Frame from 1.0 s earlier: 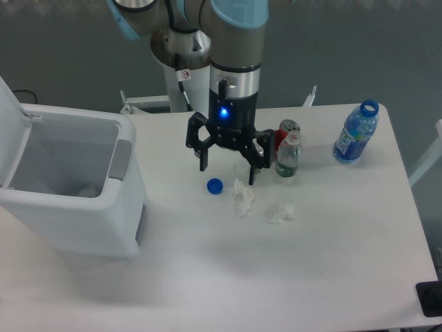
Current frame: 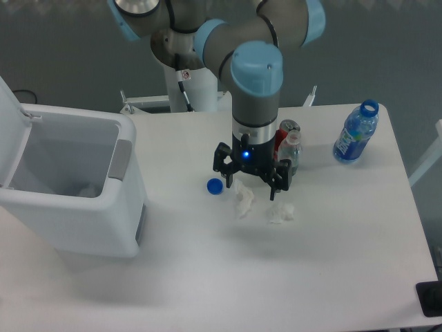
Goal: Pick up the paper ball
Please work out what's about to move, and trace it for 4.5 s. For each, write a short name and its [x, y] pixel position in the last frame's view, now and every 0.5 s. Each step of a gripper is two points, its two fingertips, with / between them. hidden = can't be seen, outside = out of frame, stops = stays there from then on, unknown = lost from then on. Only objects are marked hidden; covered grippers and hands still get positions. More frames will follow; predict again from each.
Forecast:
crumpled white paper ball: [243, 198] [243, 198] [243, 198] [243, 198] [243, 198] [243, 198] [243, 198] [242, 203] [246, 209] [238, 213]
gripper: [272, 196]/[232, 185] [276, 197]/[238, 187] [271, 196]/[235, 188] [263, 194]/[228, 185] [263, 191]/[229, 182] [259, 191]/[225, 183] [254, 191]/[222, 182] [241, 189]/[237, 188] [246, 193]/[246, 193] [237, 205]/[237, 205]

